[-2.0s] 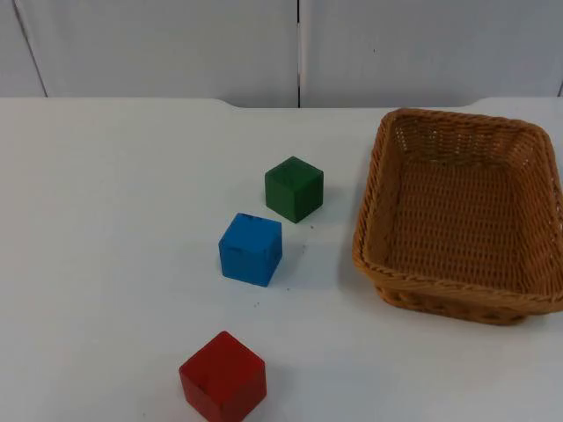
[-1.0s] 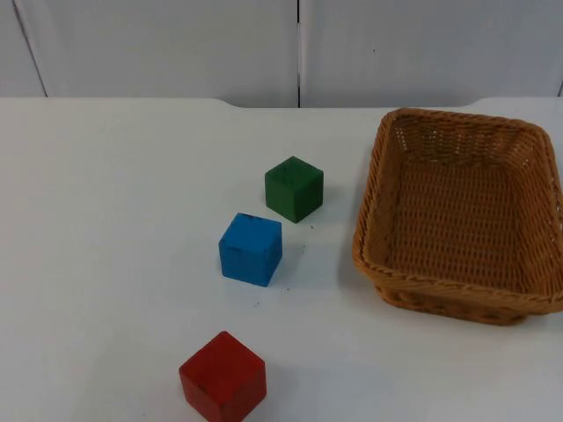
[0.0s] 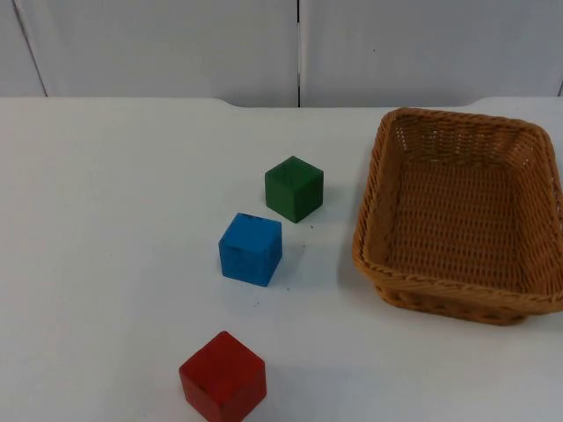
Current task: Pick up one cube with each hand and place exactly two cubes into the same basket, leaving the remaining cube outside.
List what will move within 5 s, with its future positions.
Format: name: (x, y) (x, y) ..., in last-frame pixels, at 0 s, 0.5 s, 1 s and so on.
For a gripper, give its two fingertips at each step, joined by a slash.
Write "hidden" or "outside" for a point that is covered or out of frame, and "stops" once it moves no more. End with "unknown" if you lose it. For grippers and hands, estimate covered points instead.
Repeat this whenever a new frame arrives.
robot's left gripper: outside outside outside outside/(18, 114) (37, 153)/(121, 176) (118, 194)/(195, 242) (160, 270)/(227, 335) (179, 299)/(244, 360) (184, 326)/(251, 385) (193, 340)/(258, 397) (197, 345)/(263, 400)
robot's right gripper: outside outside outside outside (291, 48)/(342, 19) (244, 151)/(282, 108) (243, 197)/(275, 152) (247, 239)/(275, 192) (241, 247)/(270, 202) (241, 265)/(271, 220) (243, 272)/(271, 226)

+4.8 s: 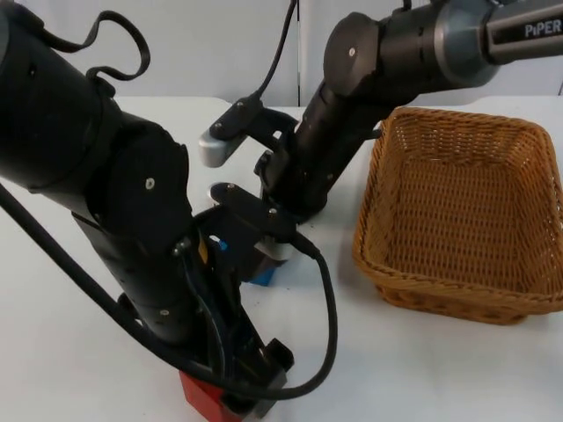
red cube: (223, 377) (223, 377) (218, 376) (209, 379) (206, 336) (210, 300) (216, 277) (223, 254) (280, 191) (330, 188) (380, 200)
blue cube: (251, 249) (251, 249) (254, 242) (246, 180) (247, 86) (264, 42) (291, 33) (318, 25) (409, 14) (444, 39) (465, 73)
robot's left gripper: (196, 345)/(261, 401) (199, 342)/(265, 397) (213, 354)/(249, 384) (209, 362)/(244, 391) (204, 318)/(242, 347) (201, 247)/(243, 275) (201, 246)/(243, 274) (214, 226)/(257, 252) (271, 159)/(315, 180) (321, 152)/(361, 172) (376, 162)/(415, 180)
robot's right gripper: (242, 267)/(271, 222) (243, 272)/(271, 227) (249, 260)/(265, 235) (243, 215)/(259, 190) (238, 90)/(257, 65) (260, 46)/(282, 21) (263, 49)/(286, 25) (316, 40)/(342, 18) (408, 26)/(435, 10) (444, 74)/(472, 62) (460, 106)/(487, 96)

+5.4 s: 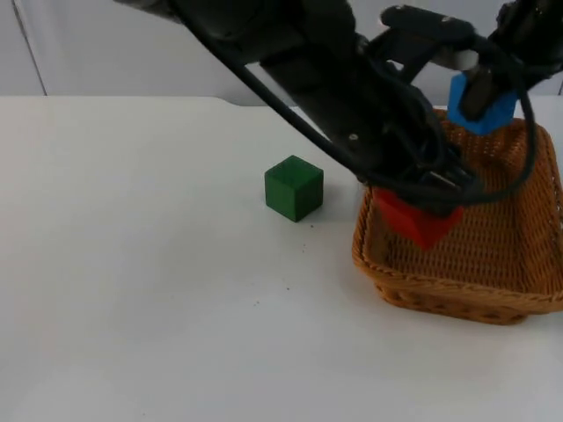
red cube: (419, 209) (426, 214) (423, 228) (425, 236) (431, 239) stops
blue cube: (482, 100) (471, 151) (467, 168) (466, 170) stops
robot's left gripper: (413, 186)/(451, 207) (424, 200)/(460, 222) (418, 211)/(453, 234) (415, 209)/(457, 236) (416, 186)/(469, 218) (434, 130)/(495, 161) (431, 71)/(500, 100) (409, 21)/(486, 47) (351, 31)/(430, 62) (273, 19)/(355, 56) outside/(268, 15)
robot's right gripper: (471, 113)/(498, 103) (459, 162)/(484, 154) (454, 183)/(479, 174) (453, 183)/(478, 174) (442, 171)/(474, 163) (468, 45)/(504, 37) outside outside outside outside outside

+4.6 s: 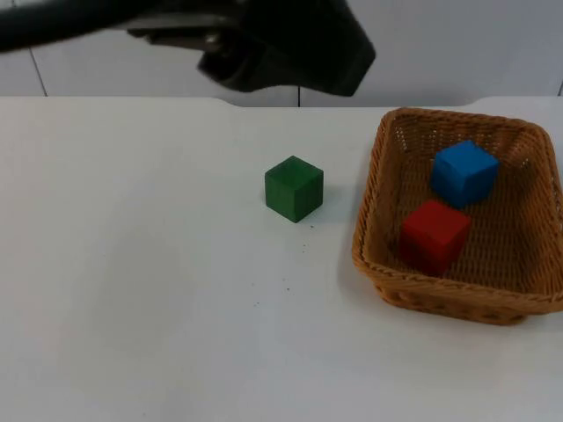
robot's left gripper: (258, 15)/(341, 52) outside/(249, 12) outside/(88, 7) outside outside outside outside outside outside outside outside

